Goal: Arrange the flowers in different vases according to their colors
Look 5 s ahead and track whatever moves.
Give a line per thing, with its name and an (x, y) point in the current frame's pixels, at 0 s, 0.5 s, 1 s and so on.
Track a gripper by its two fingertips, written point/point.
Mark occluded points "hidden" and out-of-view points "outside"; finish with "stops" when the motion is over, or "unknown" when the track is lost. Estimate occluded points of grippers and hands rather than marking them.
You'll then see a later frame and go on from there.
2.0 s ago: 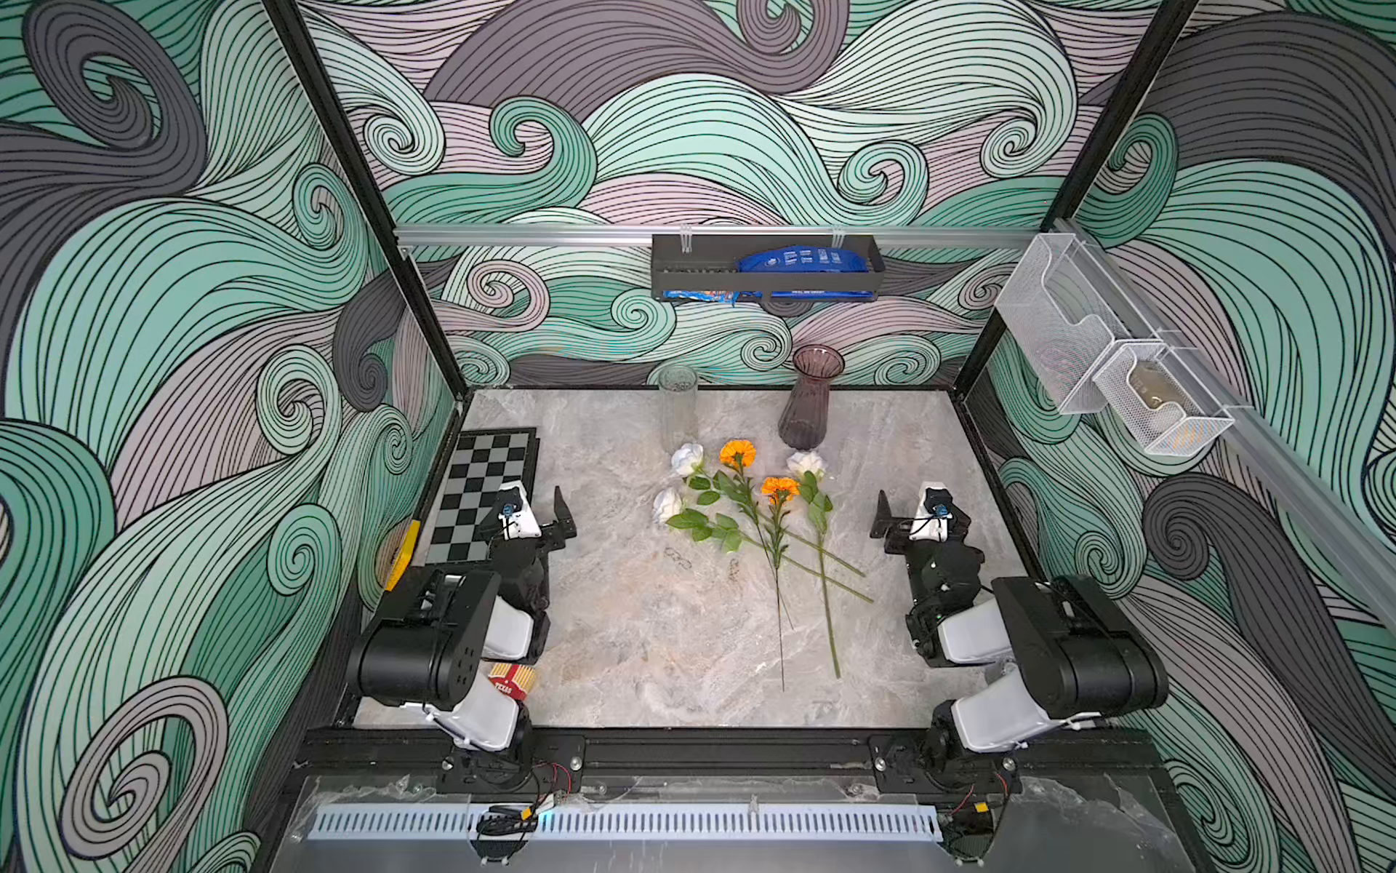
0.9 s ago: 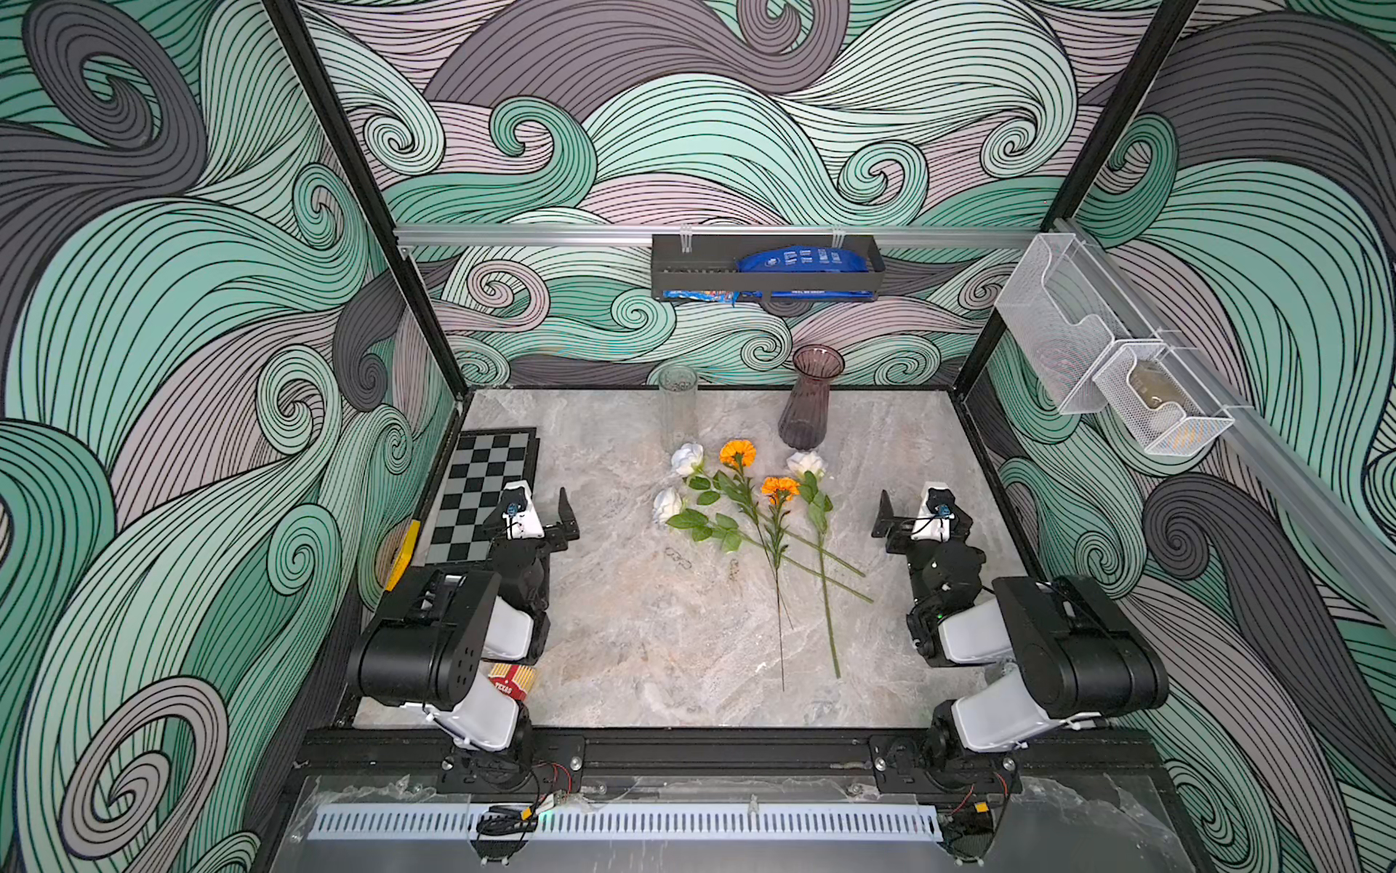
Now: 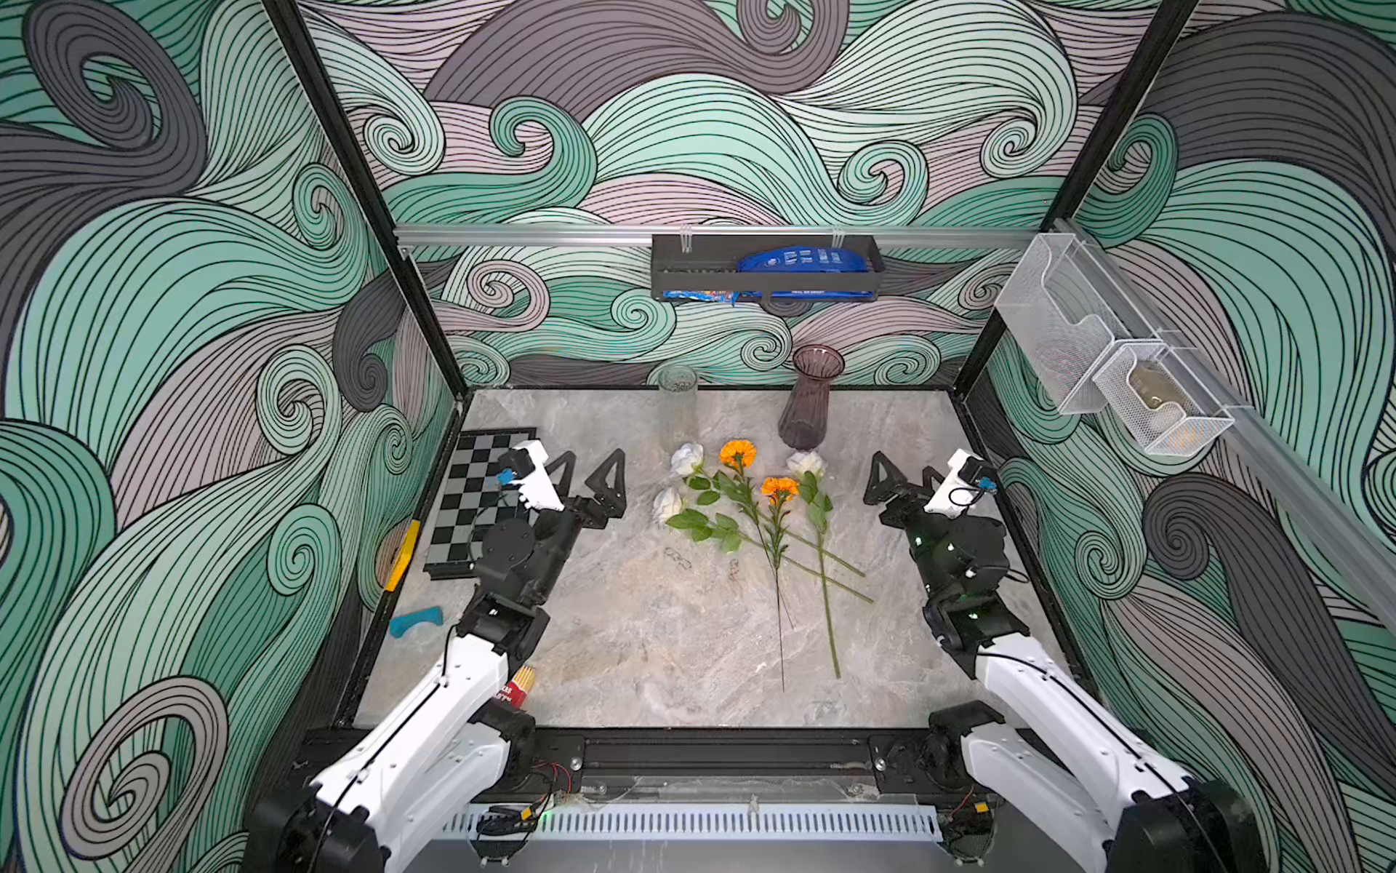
orange flower: (755, 506) (755, 506) (755, 506) (755, 506) (751, 508) (754, 506) (753, 482) (777, 440) (784, 386) (711, 285) (691, 274)
robot's left gripper: (573, 453)/(618, 451) (655, 491)/(698, 494) (609, 519)/(652, 503) (612, 523)/(650, 502) (676, 518)/(709, 516) (681, 517)/(713, 518) (681, 517)/(713, 518) (677, 529)/(710, 528) (671, 513)/(705, 513) (611, 510)/(650, 501) (614, 508)/(652, 499)
robot's right gripper: (877, 453)/(923, 468) (798, 465)/(846, 469) (752, 466)/(772, 463) (737, 475)/(754, 471) (739, 483)/(751, 480) (745, 477)/(747, 477) (746, 453)/(747, 453) (767, 406)/(768, 406) (778, 340)/(780, 340) (698, 238)/(700, 237) (687, 247)/(688, 247)

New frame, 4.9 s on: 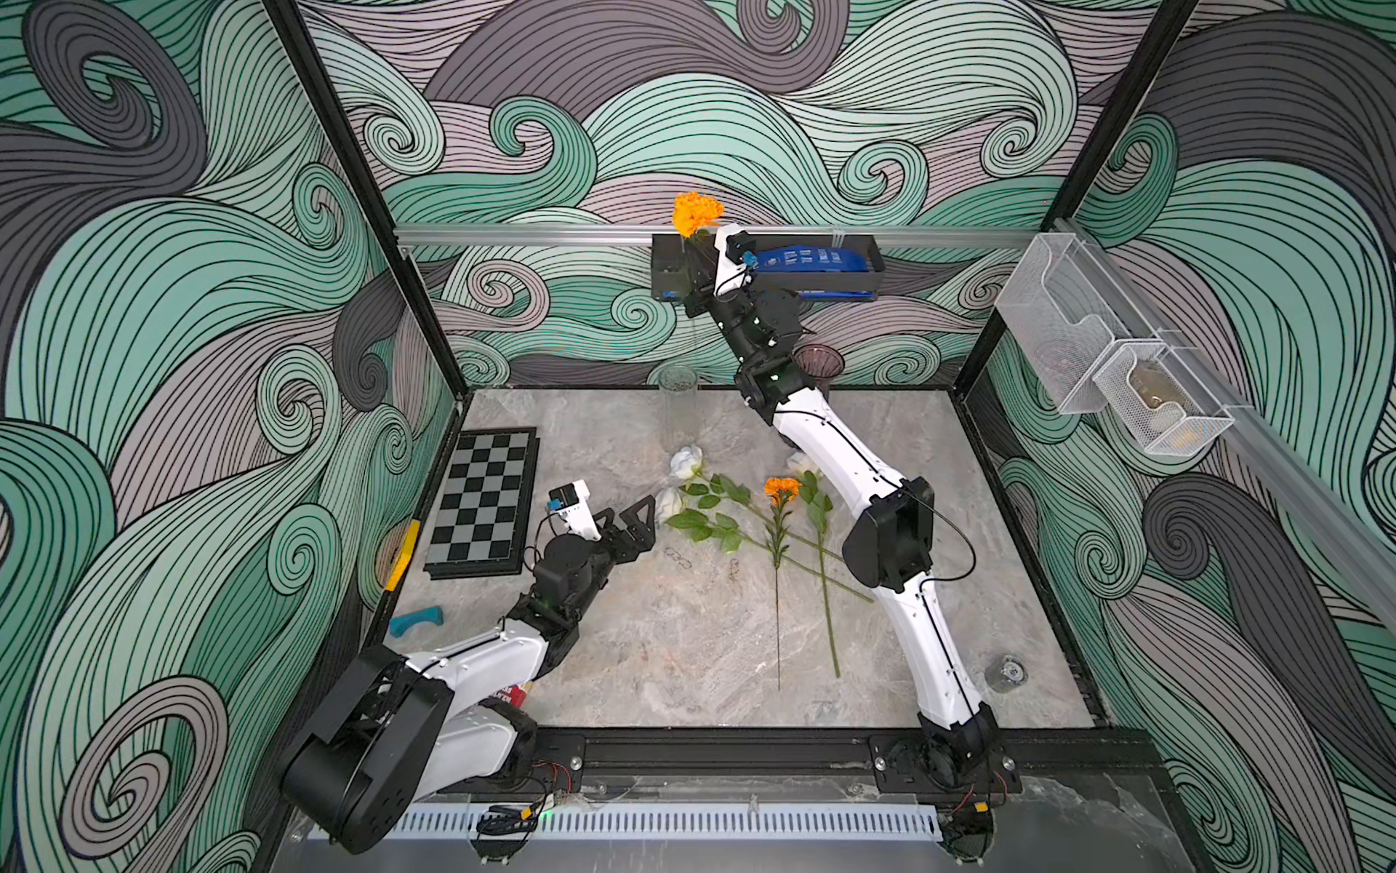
orange flower: (691, 271) (687, 295) (702, 242) (690, 279) (696, 343) (685, 374) stops
orange flower: (779, 541) (779, 541) (779, 541) (779, 541) (779, 541) (779, 541) (779, 541) (779, 541) (779, 541) (786, 525) (798, 494)
robot's left gripper: (614, 509)/(651, 499) (617, 508)/(654, 499) (618, 509)/(655, 500) (622, 510)/(659, 502) (624, 510)/(660, 503) (629, 524)/(666, 510) (711, 521)/(752, 520) (697, 525)/(739, 527) stops
robot's right gripper: (687, 241)/(689, 240) (679, 263)/(680, 263) (701, 206)/(702, 205) (681, 252)/(682, 252) (656, 334)/(694, 321) (706, 382)/(751, 369) (767, 475)/(816, 468) (789, 486)/(817, 488) (772, 501)/(794, 501) (780, 510)/(782, 510) (784, 462)/(785, 462)

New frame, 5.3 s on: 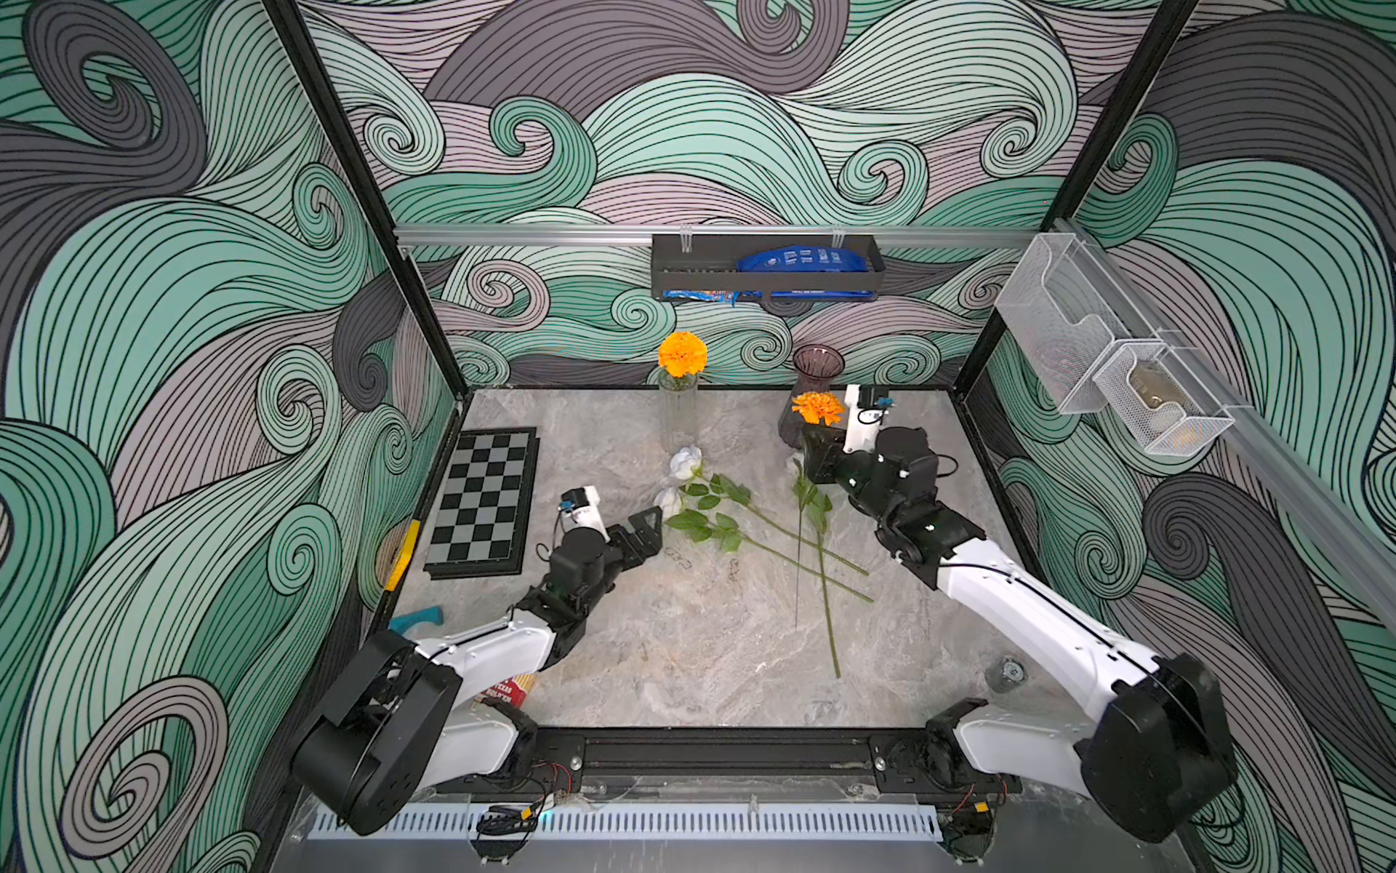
orange flower: (807, 474) (804, 361) (779, 267) (724, 281) (709, 321) (712, 335) (720, 347) stops
robot's left gripper: (622, 525)/(659, 510) (602, 527)/(632, 507) (643, 520)/(672, 510) (652, 522)/(679, 514) (652, 523)/(679, 515) (652, 523)/(679, 515) (651, 524)/(678, 515) (651, 524)/(678, 515) (654, 522)/(682, 515) (712, 525)/(754, 533) (754, 518)/(801, 527)
robot's right gripper: (805, 427)/(807, 427) (820, 320)/(821, 320) (787, 209)/(788, 209) (724, 238)/(726, 237) (697, 292)/(716, 289) (704, 306)/(730, 302) (680, 340)/(719, 336) (696, 378)/(733, 377) (734, 446)/(773, 441) (834, 510)/(883, 524) (883, 502)/(930, 530)

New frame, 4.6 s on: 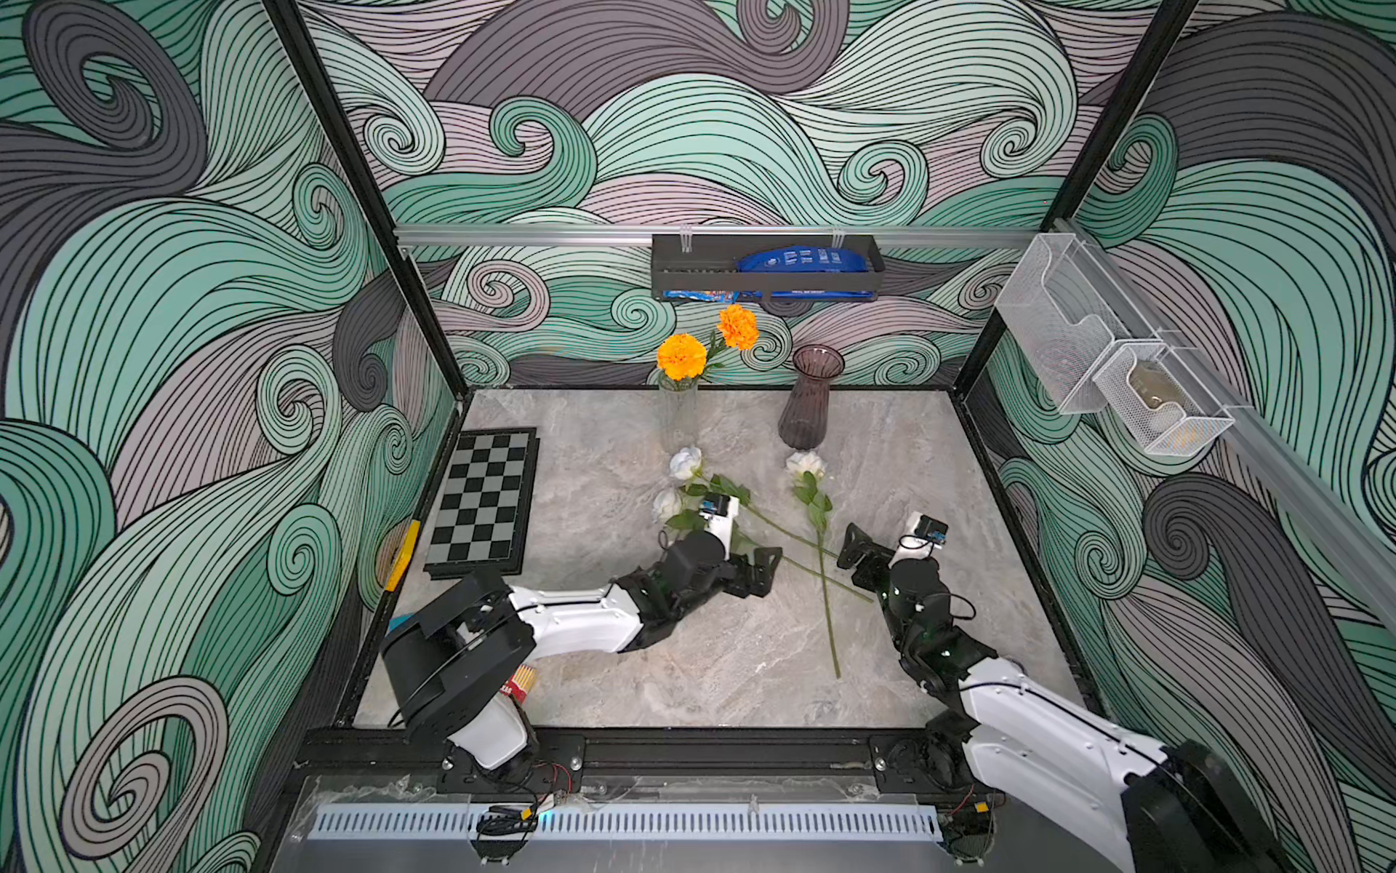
white rose: (818, 528) (818, 528) (818, 528) (818, 528) (818, 528) (818, 528) (818, 525) (828, 481) (875, 436) (905, 342) (893, 258)
robot's left gripper: (731, 536)/(777, 548) (757, 522)/(802, 532) (757, 543)/(798, 549) (752, 538)/(793, 543) (751, 541)/(793, 548) (749, 541)/(791, 549) (748, 540)/(791, 548) (746, 536)/(789, 541) (736, 547)/(769, 541) (745, 542)/(775, 538) (743, 536)/(773, 533)
robot's right gripper: (852, 525)/(899, 543) (881, 495)/(929, 522) (829, 419)/(874, 428) (812, 480)/(842, 478) (807, 487)/(829, 484) (808, 493)/(826, 491) (814, 493)/(815, 493) (832, 424)/(833, 424) (885, 407)/(887, 407) (925, 317)/(927, 317) (916, 226)/(918, 227)

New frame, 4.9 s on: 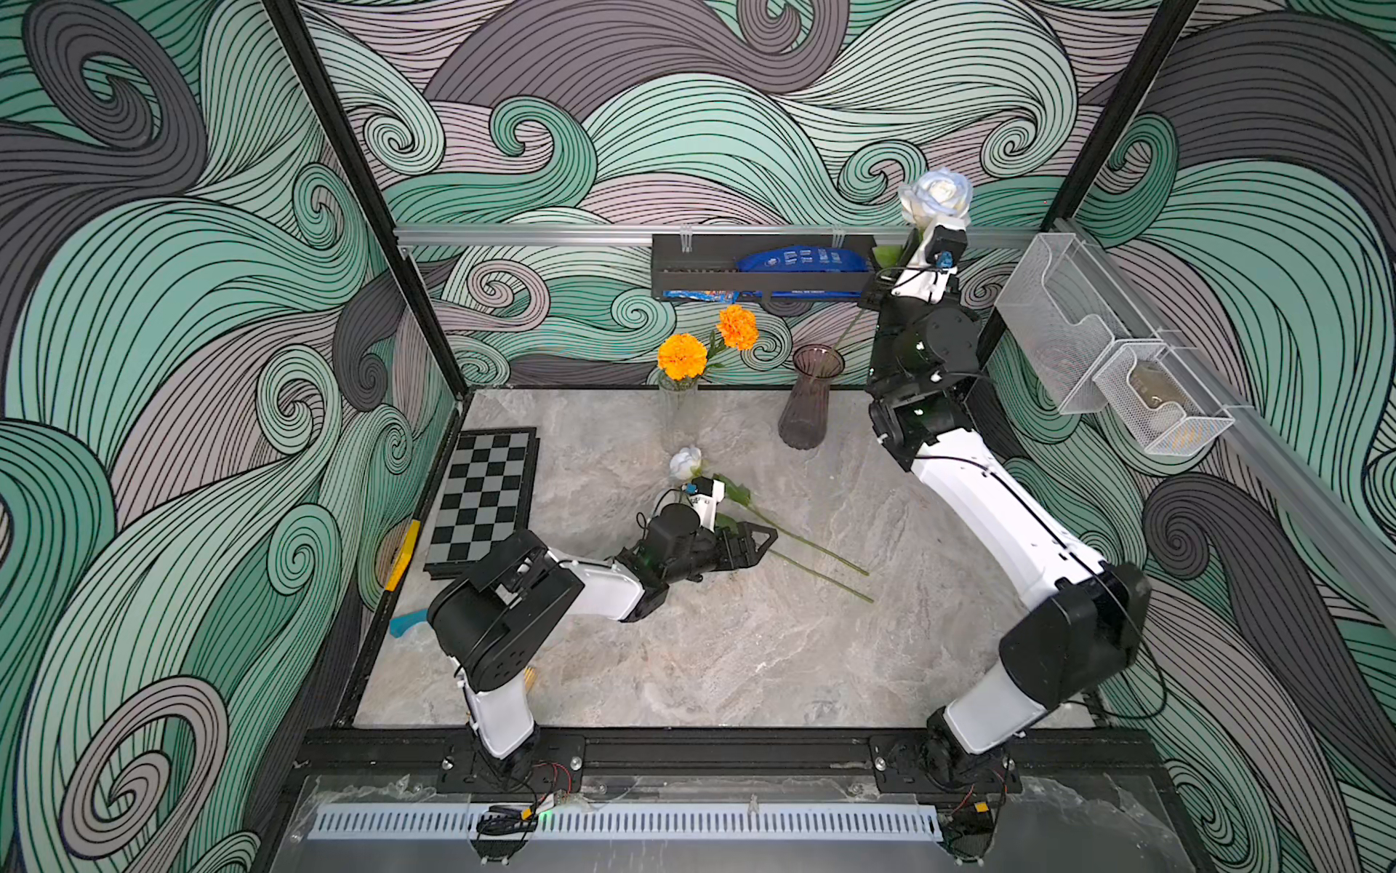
white rose: (899, 255) (852, 277) (854, 301) (862, 327) stops
robot's left gripper: (744, 537)/(774, 534) (737, 537)/(767, 532) (735, 538)/(765, 533) (730, 532)/(761, 529) (715, 523)/(749, 518) (626, 526)/(667, 515) (609, 539)/(641, 524) (641, 538)/(666, 527) (640, 531)/(666, 523) stops
robot's right gripper: (918, 232)/(921, 232) (876, 242)/(878, 243) (816, 310)/(856, 314) (823, 348)/(876, 357) (788, 481)/(834, 480) (771, 501)/(805, 495) (737, 510)/(764, 500) (727, 491)/(751, 480) (724, 498)/(747, 486) (734, 506)/(749, 498) (744, 499)/(746, 497)

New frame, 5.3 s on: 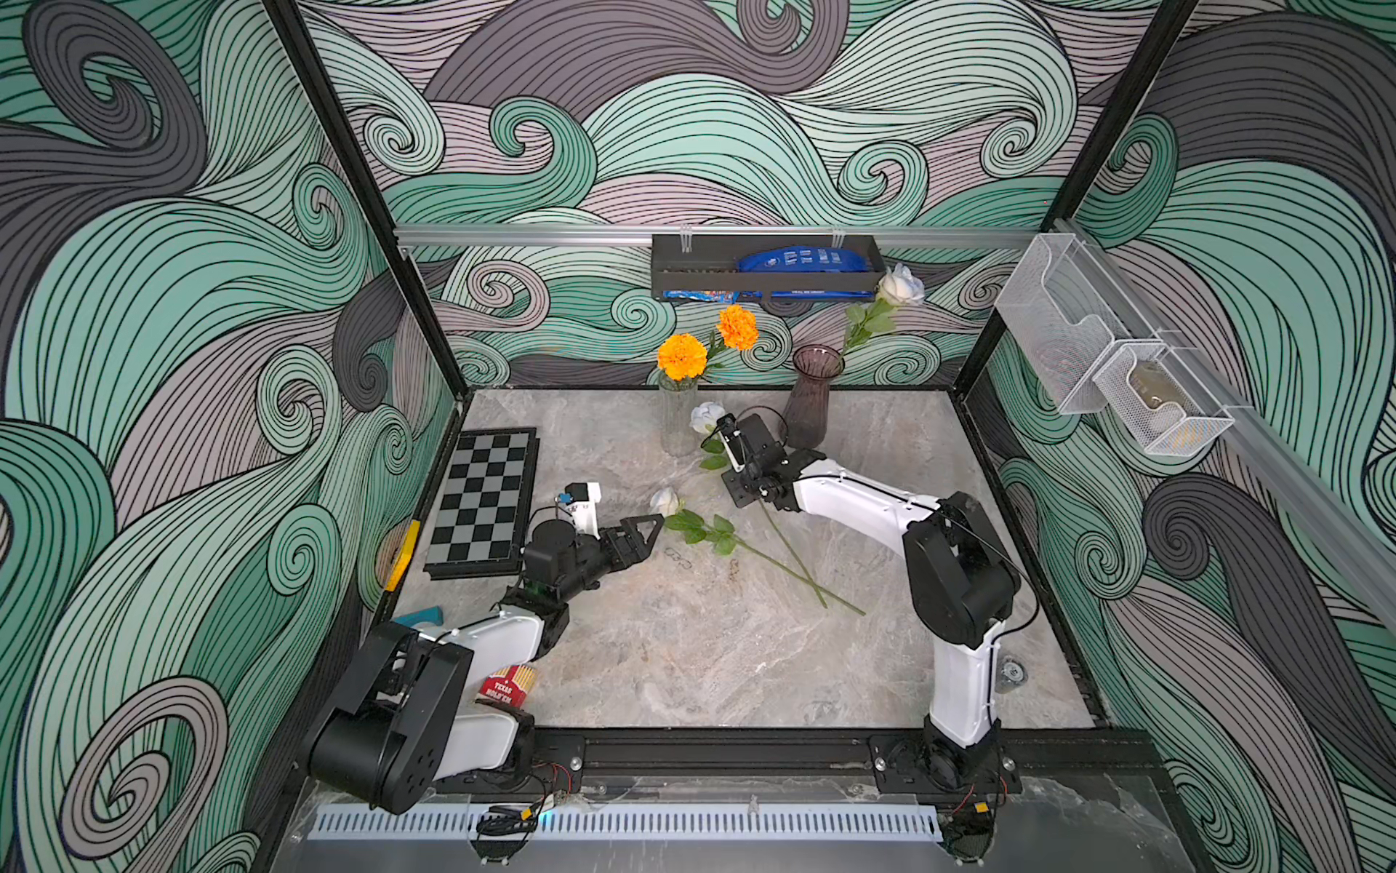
white rose: (742, 474) (783, 467) (824, 437) (875, 408) (881, 284) (873, 211) (862, 214) (846, 249) (835, 316) (863, 331) (868, 336)
robot's left gripper: (634, 527)/(661, 519) (636, 528)/(664, 520) (714, 551)/(745, 559) (747, 522)/(780, 531) (720, 529)/(762, 537) (707, 521)/(751, 532) (710, 521)/(753, 534) (712, 520)/(755, 533) (713, 520)/(756, 533) (703, 521)/(746, 531) (665, 513)/(711, 510)
robot's right gripper: (746, 475)/(748, 474) (783, 465)/(785, 465) (826, 448)/(828, 448) (864, 429)/(866, 429) (866, 320)/(868, 320) (854, 243)/(856, 243) (862, 227)/(864, 227) (839, 278)/(841, 278) (818, 306)/(862, 311) (835, 325)/(887, 335) (789, 434)/(835, 437)

